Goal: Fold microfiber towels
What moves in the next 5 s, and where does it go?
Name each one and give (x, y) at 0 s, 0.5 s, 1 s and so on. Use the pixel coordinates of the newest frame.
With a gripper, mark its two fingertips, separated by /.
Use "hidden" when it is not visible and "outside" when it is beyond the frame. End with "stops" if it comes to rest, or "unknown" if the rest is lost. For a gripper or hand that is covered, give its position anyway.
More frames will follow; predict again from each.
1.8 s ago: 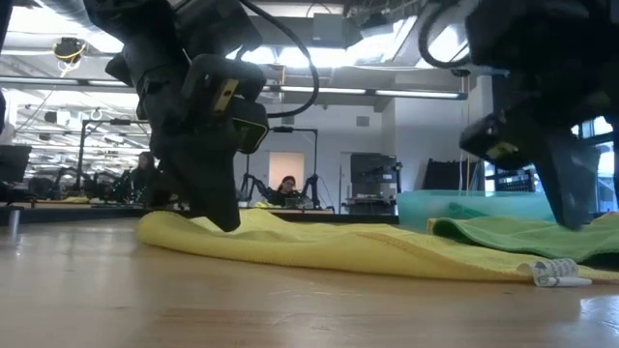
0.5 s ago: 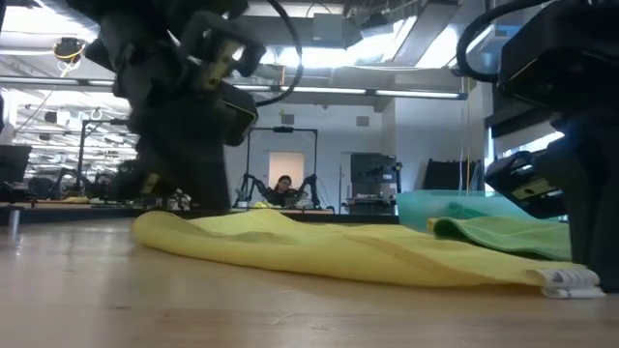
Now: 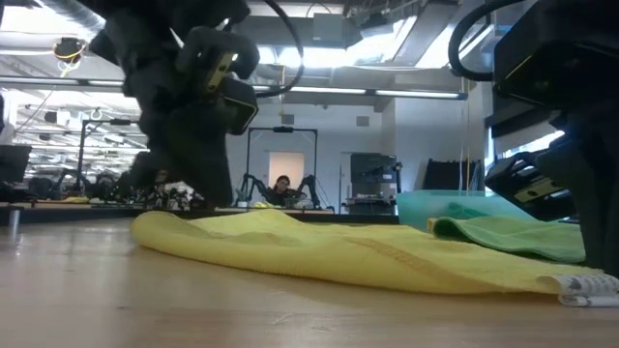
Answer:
yellow microfiber towel: (353, 253) (353, 253) (353, 252) (351, 251) (348, 251) (332, 234) (321, 179) (297, 139) (290, 107) (283, 103) (279, 104)
robot's left gripper: (227, 205)/(227, 205) (185, 242)/(192, 226) (195, 227)/(199, 199) (226, 215)/(232, 186) (189, 244)/(197, 221) (214, 167)/(215, 166) (219, 95)/(219, 95) (223, 44)/(223, 44) (226, 15)/(226, 15) (220, 25)/(220, 25) (221, 25)/(221, 25)
robot's right gripper: outside outside outside outside outside (530, 231)/(530, 231) (423, 135)/(423, 135) (360, 35)/(360, 35) (350, 0)/(350, 0) outside (341, 16)/(341, 16)

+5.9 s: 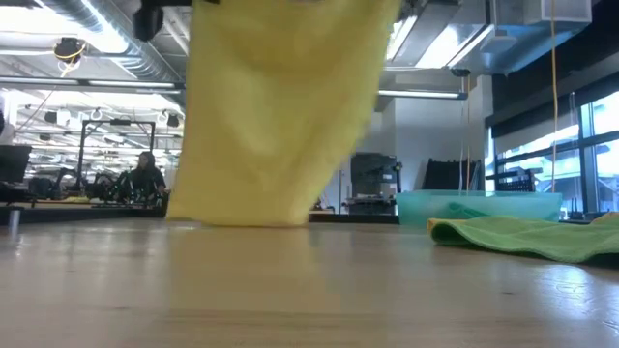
yellow microfiber towel: (273, 104) (265, 118) (258, 131) (225, 185) (225, 211) (216, 221) (213, 224) (213, 229) (218, 235) (226, 239) (227, 240)
robot's left gripper: (218, 1)/(218, 1) outside outside (41, 123)/(41, 123) (103, 160)/(103, 160) (96, 180)/(96, 180) (114, 186)/(114, 186) (107, 194)/(107, 194) (98, 208)/(104, 206) (87, 216)/(96, 216) (67, 212)/(77, 213)
robot's right gripper: outside outside (532, 16)/(532, 16) (444, 131)/(444, 131) (429, 177)/(429, 177) (389, 180)/(389, 180) (388, 198)/(388, 198) (386, 201)/(385, 201) (381, 197)/(379, 198) (385, 200)/(384, 201) (396, 207)/(395, 208)

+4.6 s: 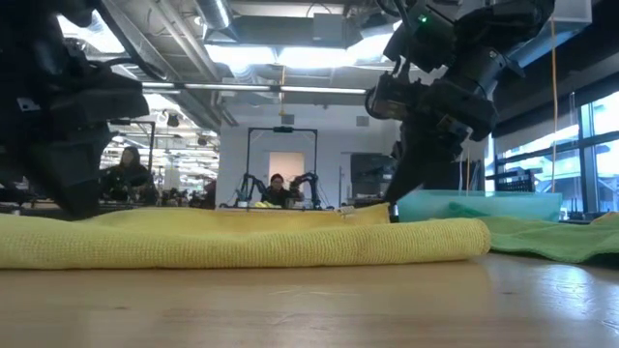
yellow microfiber towel: (227, 240) (227, 240) (222, 239) (211, 239) (207, 239) (198, 239) (184, 238) stops
robot's left gripper: (83, 217)/(91, 217) (67, 212)/(77, 213) (113, 189)/(123, 187) (126, 206)/(134, 206) (116, 228)/(123, 230) (99, 232)/(105, 234) (106, 186)/(112, 186) (31, 103)/(27, 98) outside outside outside
robot's right gripper: (387, 201)/(385, 202) (398, 204)/(397, 205) (395, 196)/(393, 201) (356, 209)/(356, 213) (343, 215)/(344, 217) (346, 226)/(347, 228) (352, 147)/(351, 152) (419, 25)/(418, 28) outside outside outside

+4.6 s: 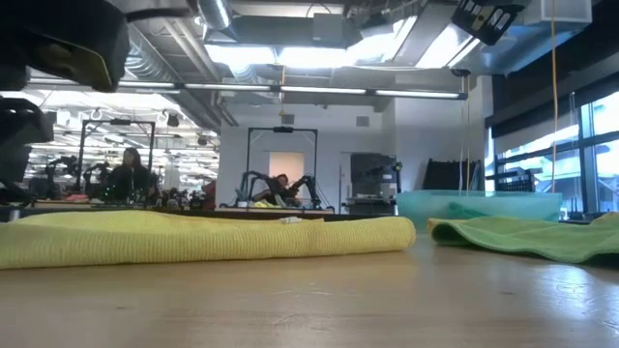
yellow microfiber towel: (184, 238) (183, 238) (182, 239) (209, 211) (237, 194) (264, 184) (274, 180) (274, 181) (297, 196) (320, 212) (325, 209)
robot's left gripper: outside outside outside (137, 179)/(137, 178) (287, 101)/(287, 101) (319, 95)/(319, 95) (332, 84)/(332, 84) (332, 85)/(332, 85) (336, 91)/(344, 81) (299, 56)/(305, 46) (242, 62)/(267, 8)
robot's right gripper: outside outside outside outside (432, 1)/(393, 26) (366, 86)/(344, 91) (338, 98)/(317, 103) (326, 101)/(317, 102) (352, 129)/(349, 130) (382, 175)/(379, 175) (364, 157)/(363, 157)

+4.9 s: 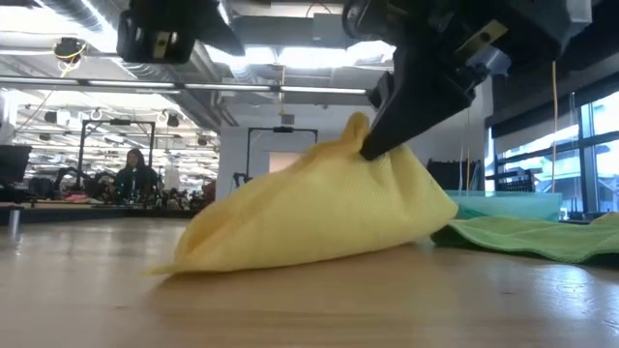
yellow microfiber towel: (325, 209) (325, 210) (324, 210) (322, 210) (318, 211) (325, 195) (346, 200) (343, 203) (330, 206) (310, 205) (285, 209)
robot's left gripper: (239, 55)/(260, 9) (227, 152)/(265, 107) (232, 184)/(271, 142) (245, 241)/(305, 199) (247, 260)/(287, 235) (251, 188)/(252, 188) (272, 170)/(272, 170) (270, 169)/(270, 169) (272, 175)/(272, 175) (248, 181)/(248, 181) (232, 189)/(232, 189)
robot's right gripper: (364, 156)/(363, 156) (366, 158)/(365, 158) (366, 157)/(365, 158) (364, 155)/(363, 156) (366, 157)/(365, 157) (392, 148)/(391, 148) (403, 165)/(402, 165) (383, 178)/(383, 178) (369, 182)/(369, 182) (359, 177)/(359, 177) (368, 183)/(370, 185)

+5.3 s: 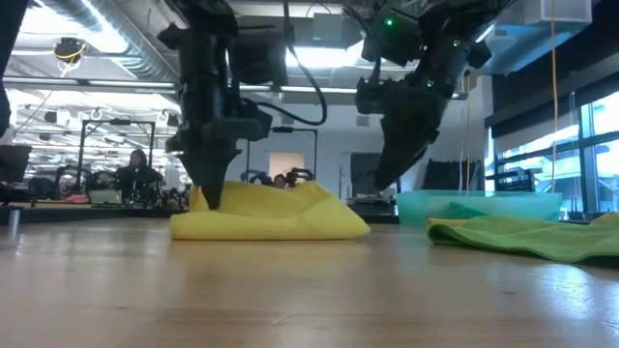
yellow microfiber towel: (271, 215) (260, 215) (256, 217) (255, 220) (254, 222) (252, 223) (249, 224) (247, 224) (244, 226) (241, 227) (236, 226)
robot's left gripper: (213, 208)/(213, 208) (218, 206)/(218, 206) (203, 200)/(209, 204) (206, 174)/(213, 177) (193, 184)/(190, 188) (220, 209)/(218, 214) (209, 233)/(209, 237) (203, 226)/(202, 231) (175, 235)/(179, 235) (190, 231)/(197, 228) (193, 231)/(200, 227)
robot's right gripper: (377, 186)/(378, 189) (355, 158)/(354, 166) (339, 142)/(339, 151) (336, 150)/(335, 157) (332, 176)/(325, 177) (332, 229)/(327, 226) (332, 243)/(329, 241) (329, 216)/(328, 216) (332, 149)/(344, 171) (327, 206)/(349, 238) (304, 215)/(326, 244)

